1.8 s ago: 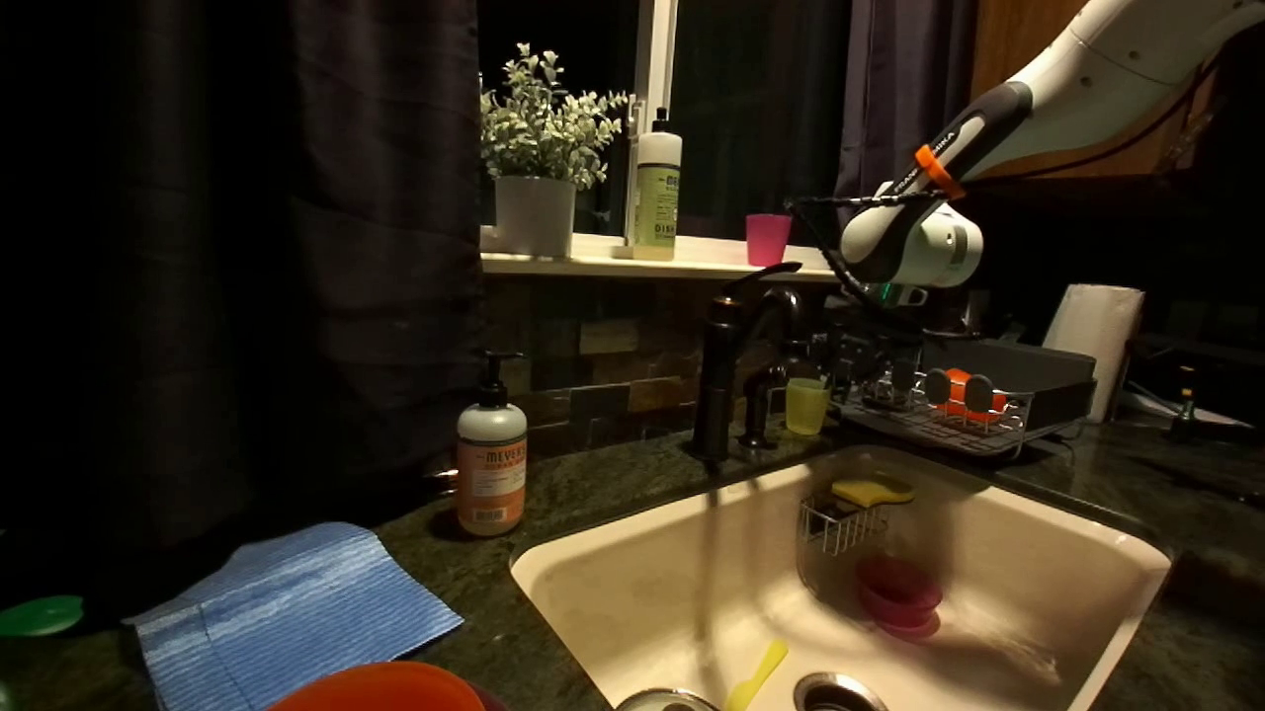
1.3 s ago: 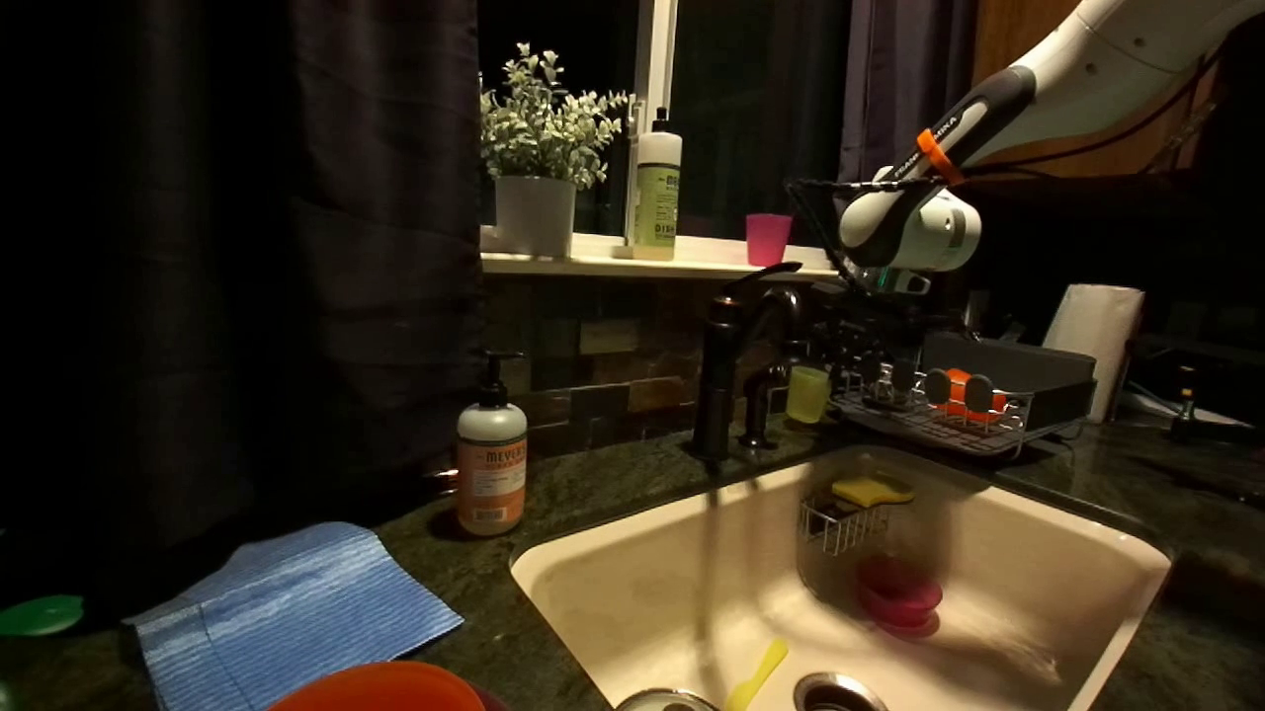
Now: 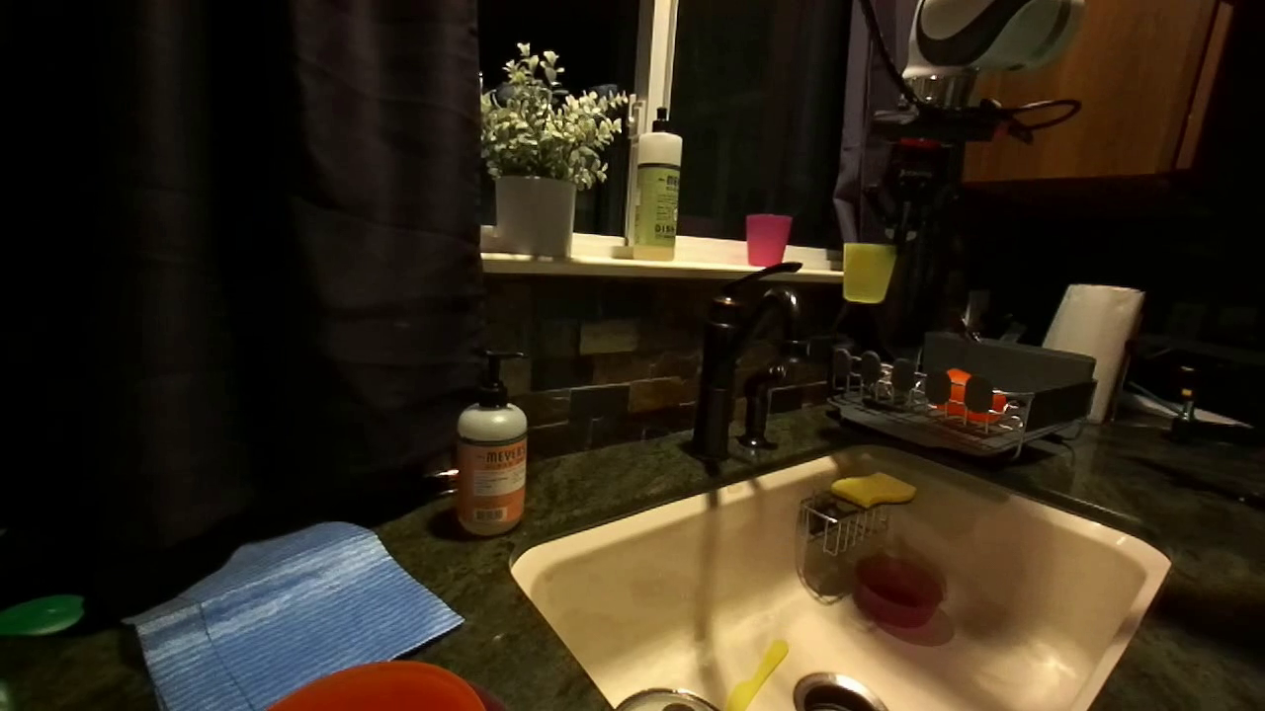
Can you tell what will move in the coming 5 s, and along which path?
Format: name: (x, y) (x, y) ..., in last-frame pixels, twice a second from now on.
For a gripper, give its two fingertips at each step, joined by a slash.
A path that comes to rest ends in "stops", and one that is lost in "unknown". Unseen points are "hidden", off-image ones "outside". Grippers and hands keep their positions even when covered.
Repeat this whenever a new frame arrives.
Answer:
yellow-green plastic cup: (866, 273) (846, 222) (812, 203) (797, 194) (781, 184) (774, 191) (774, 211) (773, 230) stops
black robot gripper: (885, 255)/(895, 257) (865, 202)/(873, 206) (832, 186)/(840, 190) (816, 177)/(824, 181) (801, 169)/(809, 173) (795, 163)/(815, 170) (796, 159)/(837, 170) (797, 154)/(858, 170) (847, 203)/(916, 218) (900, 255)/(976, 269) (949, 305)/(1029, 319)

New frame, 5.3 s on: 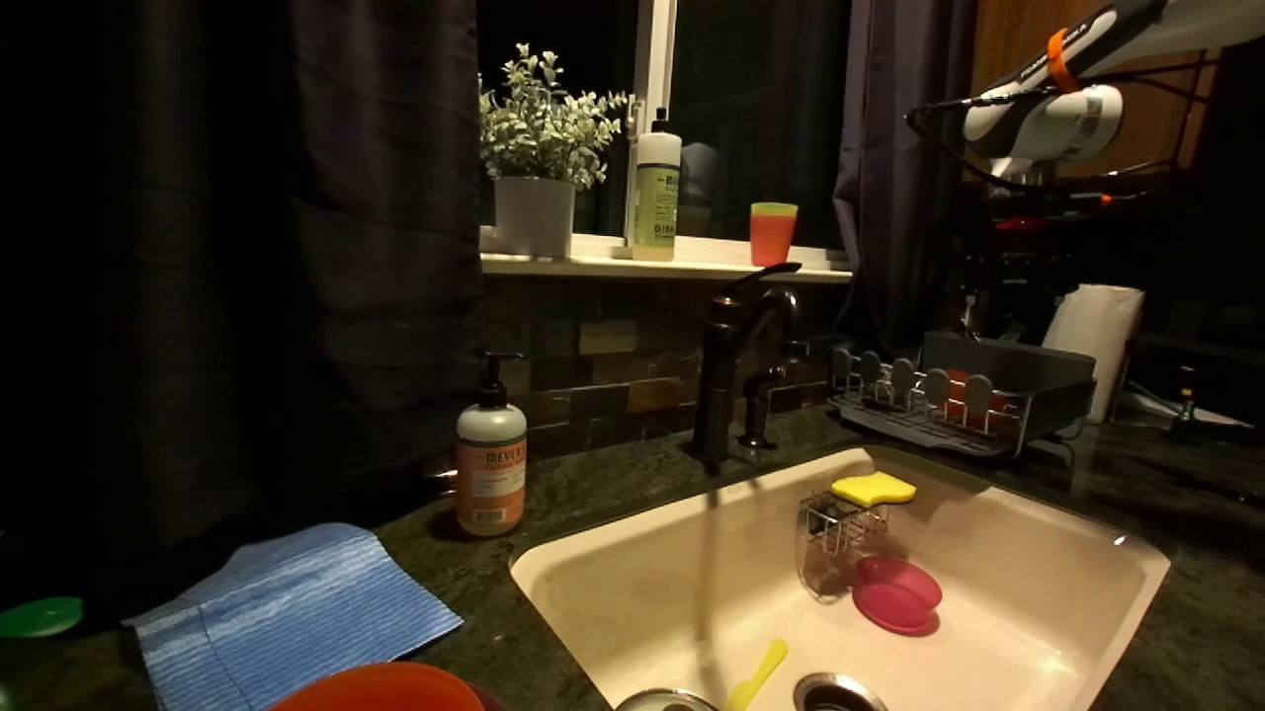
orange plastic cup: (968, 395) (968, 395) (968, 395) (971, 396) (973, 397) (973, 392) (955, 342) (914, 245) (856, 172) (800, 170) (779, 178)
black robot gripper: (963, 332)/(1038, 346) (961, 344)/(1032, 356) (951, 359)/(1020, 371) (945, 374)/(1001, 385) (957, 381)/(980, 387) (964, 368)/(978, 372) (959, 320)/(971, 322) (929, 226)/(938, 229) (878, 154)/(886, 160) (822, 155)/(830, 161) (800, 168)/(808, 174)

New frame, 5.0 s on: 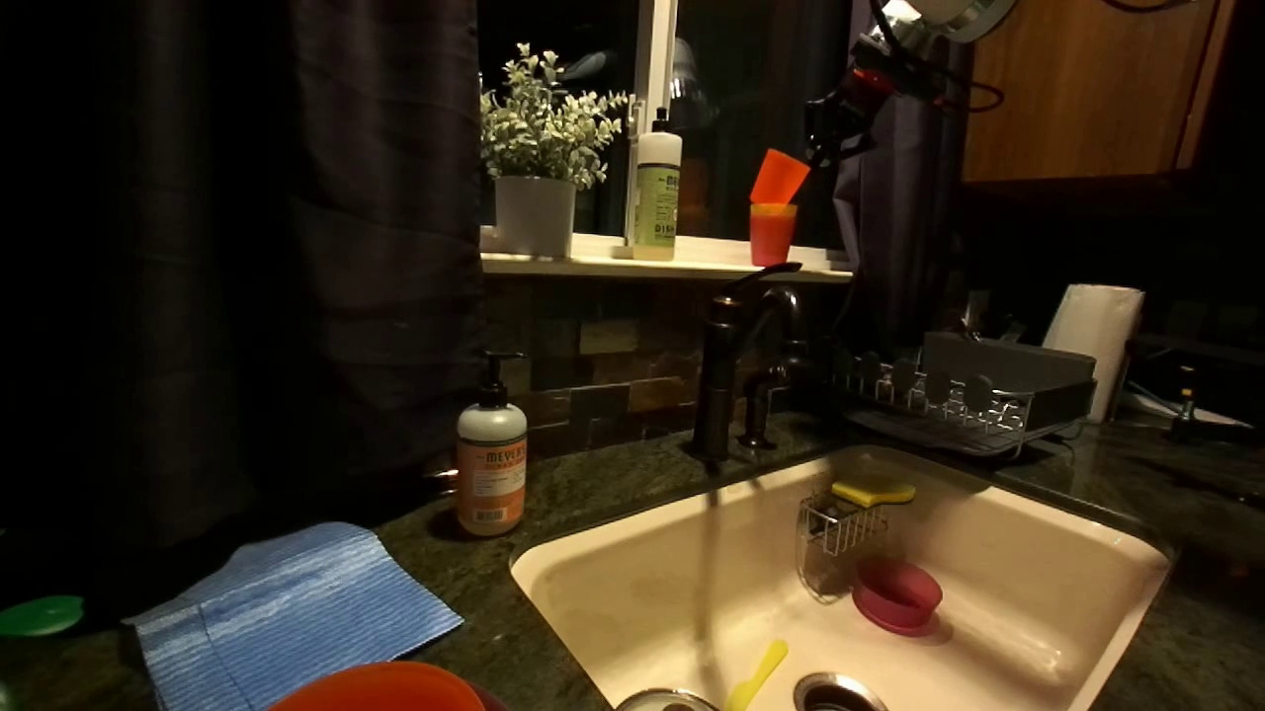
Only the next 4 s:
orange plastic cup: (779, 178) (781, 185) (786, 200) (777, 216) (767, 219) stops
black robot gripper: (800, 168)/(808, 174) (803, 171)/(811, 177) (806, 185)/(814, 189) (799, 199)/(807, 203) (781, 190)/(822, 207) (768, 160)/(830, 183) (793, 129)/(844, 156) (835, 116)/(887, 142) (875, 135)/(933, 164)

